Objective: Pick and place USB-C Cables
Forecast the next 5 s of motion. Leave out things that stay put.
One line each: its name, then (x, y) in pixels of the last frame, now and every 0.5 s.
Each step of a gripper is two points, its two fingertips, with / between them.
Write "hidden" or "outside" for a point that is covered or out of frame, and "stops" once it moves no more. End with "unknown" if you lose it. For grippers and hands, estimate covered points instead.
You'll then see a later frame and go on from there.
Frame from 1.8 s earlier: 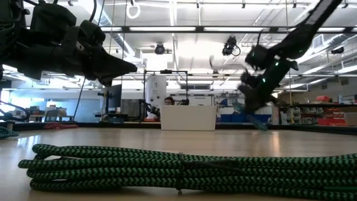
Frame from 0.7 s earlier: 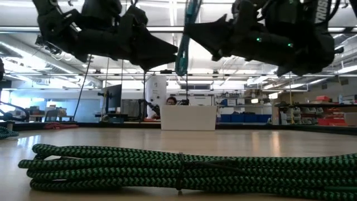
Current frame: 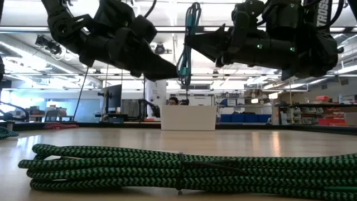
teal cable bundle: (188, 44) (186, 42) (179, 48) (173, 59) (185, 88) hidden hidden hidden hidden hidden hidden
robot's left gripper: (182, 74)/(177, 68) (188, 52)/(184, 42) (189, 58)/(189, 57) (172, 65)/(172, 65) (185, 97)/(185, 97) (187, 116)/(187, 116) (182, 101)/(182, 101) (164, 59)/(165, 56) (101, 79)/(104, 78) (64, 113)/(78, 114) (46, 117)/(56, 122)
robot's right gripper: (185, 41)/(185, 42) (182, 40)/(182, 41) (182, 42)/(183, 44) (235, 64)/(235, 69) (229, 77)/(230, 82) (227, 77)/(228, 84) (228, 79)/(229, 85) (239, 92)/(239, 96) (239, 94)/(238, 95) (236, 96)/(236, 96) (234, 99)/(236, 99)

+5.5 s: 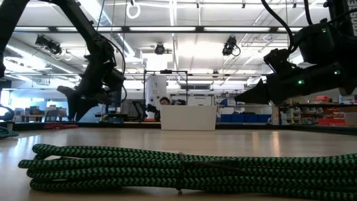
robot's left gripper: (70, 118)/(75, 120) (60, 117)/(68, 122) (58, 119)/(62, 123) (55, 118)/(60, 124) (57, 118)/(61, 122) (77, 115)/(81, 120) (71, 121)/(76, 125) (66, 118)/(71, 121) (77, 120)/(82, 123) (70, 122)/(77, 128) (71, 125)/(72, 126)
robot's right gripper: (234, 100)/(236, 100) (234, 100)/(235, 100) (234, 100)/(235, 101) (234, 100)/(235, 101) (234, 99)/(235, 100) (233, 94)/(234, 95) (232, 91)/(233, 92) (231, 89)/(233, 91) (232, 87)/(233, 89) stops

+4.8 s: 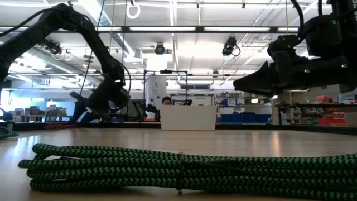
red cable bundle: (60, 126) (60, 126) (96, 113) (160, 101) hidden hidden hidden hidden hidden hidden hidden
blue braided cable bundle: (6, 133) (6, 133) (6, 133) (6, 133) (6, 133) (6, 133) (6, 133) (6, 133) (6, 133) (9, 131) (23, 122)
robot's left gripper: (71, 123)/(76, 128) (69, 125)/(69, 126) (112, 109)/(112, 109) (184, 71)/(184, 71) (201, 101)/(201, 101) (197, 84)/(198, 85) (170, 85)/(174, 84) (122, 88)/(126, 91) (17, 99)/(33, 103) outside/(6, 141) outside/(1, 141)

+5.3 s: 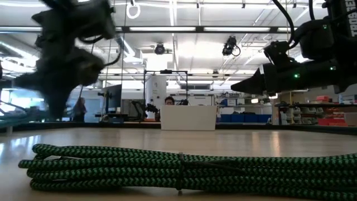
blue braided cable bundle: (32, 117) (157, 61) (187, 81) (187, 100) hidden hidden hidden hidden hidden hidden hidden
robot's left gripper: (57, 118)/(58, 118) (163, 56)/(163, 55) (194, 73)/(195, 73) (192, 104)/(192, 104) (193, 103)/(193, 104) (177, 92)/(179, 89) (155, 78)/(157, 73) (139, 70)/(138, 62) (129, 62)/(126, 51) stops
robot's right gripper: (230, 88)/(232, 89) (241, 80)/(243, 82) (236, 74)/(239, 76) (237, 74)/(240, 78) (237, 75)/(240, 79) (237, 83)/(240, 87) (225, 86)/(225, 90) outside/(271, 17) outside/(208, 55) (174, 170)/(172, 157) (171, 166)/(172, 154)

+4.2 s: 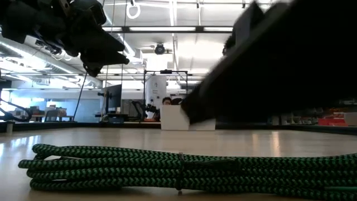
green braided cable bundle: (190, 172) (188, 168) (187, 165) (212, 73) (192, 76) hidden hidden hidden hidden hidden hidden
robot's left gripper: (127, 60)/(124, 49) (127, 60)/(124, 49) (126, 62)/(123, 51) (120, 45)/(113, 31) (132, 37)/(130, 28) (139, 47)/(142, 43) (139, 51)/(142, 47) (139, 53)/(142, 49) (135, 33)/(136, 26) (107, 8)/outside (103, 29)/(98, 21)
robot's right gripper: (218, 114)/(188, 120) (148, 60)/(154, 81) (184, 194)/(181, 179) (212, 83)/(211, 83) (190, 75)/(190, 75) (186, 103)/(186, 103) (186, 121)/(186, 121) (191, 97)/(191, 97) (210, 53)/(208, 56) (252, 27)/(249, 32) (276, 27)/(270, 33)

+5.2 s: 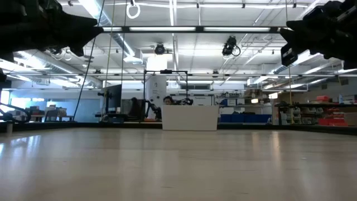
robot's left gripper: (103, 30)/(98, 23) (103, 32)/(99, 24) (105, 44)/(102, 37) (102, 55)/(98, 50) (85, 36)/(85, 36) (92, 48)/(92, 48) (97, 50)/(96, 49) stops
robot's right gripper: (285, 24)/(278, 31) (280, 32)/(280, 32) (280, 57)/(280, 57) stops

